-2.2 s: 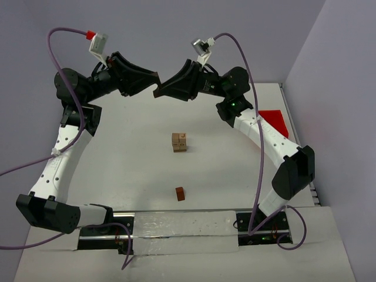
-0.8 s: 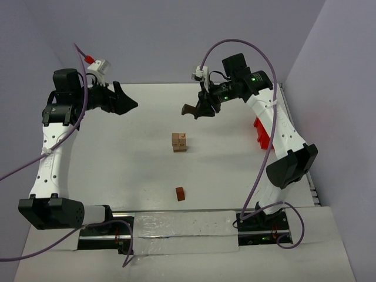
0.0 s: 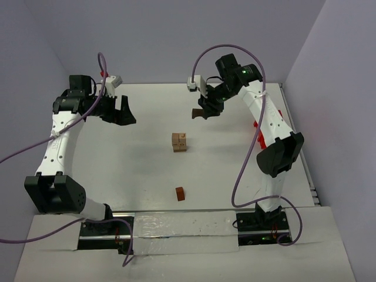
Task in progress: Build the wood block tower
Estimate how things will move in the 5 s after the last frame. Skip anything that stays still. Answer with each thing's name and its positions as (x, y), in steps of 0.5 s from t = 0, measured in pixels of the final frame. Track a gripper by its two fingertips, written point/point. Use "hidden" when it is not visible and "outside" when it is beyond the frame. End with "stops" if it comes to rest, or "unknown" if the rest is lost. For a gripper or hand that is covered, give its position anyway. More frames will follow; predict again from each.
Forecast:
dark brown arch block: (199, 114) (191, 122) (184, 128) (180, 129) (178, 129) (178, 131) stops
robot's right gripper: (204, 117)/(204, 110) (196, 123)/(195, 116) (188, 132)/(187, 126) (184, 131)/(183, 125) (182, 132)/(182, 125) (182, 134)/(182, 128) (181, 135)/(181, 129) (181, 135)/(181, 129) (181, 137)/(181, 131) (181, 139)/(181, 131) (181, 142)/(182, 126)

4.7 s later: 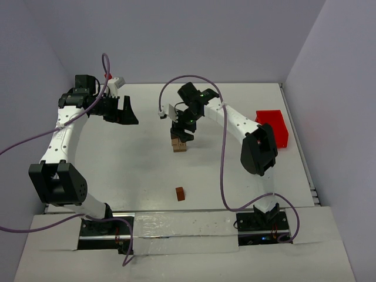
reddish-brown triangular block: (180, 194) (180, 194) (180, 194) (180, 194) (180, 194) (180, 194) (180, 186) (172, 132) (172, 125) (174, 127) (176, 130)
robot's left gripper: (125, 119)/(138, 122) (130, 120)/(140, 130) (175, 176)/(163, 191) (188, 188)/(177, 194) (186, 191)/(175, 197) (186, 191)/(179, 195) (187, 180)/(182, 185) (172, 124)/(172, 131) (172, 122)/(172, 128) (174, 125)/(174, 130) (177, 128)/(178, 133)
robot's right gripper: (182, 142)/(182, 129) (181, 133)/(183, 114) (218, 127)/(228, 113) (230, 140)/(242, 126) (231, 140)/(243, 127) (231, 140)/(242, 127) (230, 140)/(242, 127) (228, 132)/(241, 120) (227, 128)/(239, 116) stops

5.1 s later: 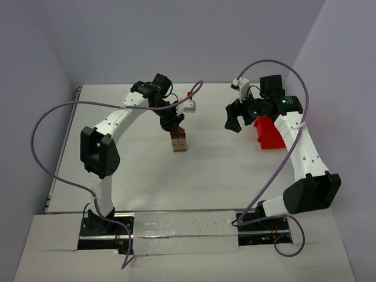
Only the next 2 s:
robot's left gripper: (177, 128)/(178, 133) (177, 127)/(178, 133) (178, 128)/(179, 133) (179, 122)/(180, 137) (140, 93)/(152, 106)

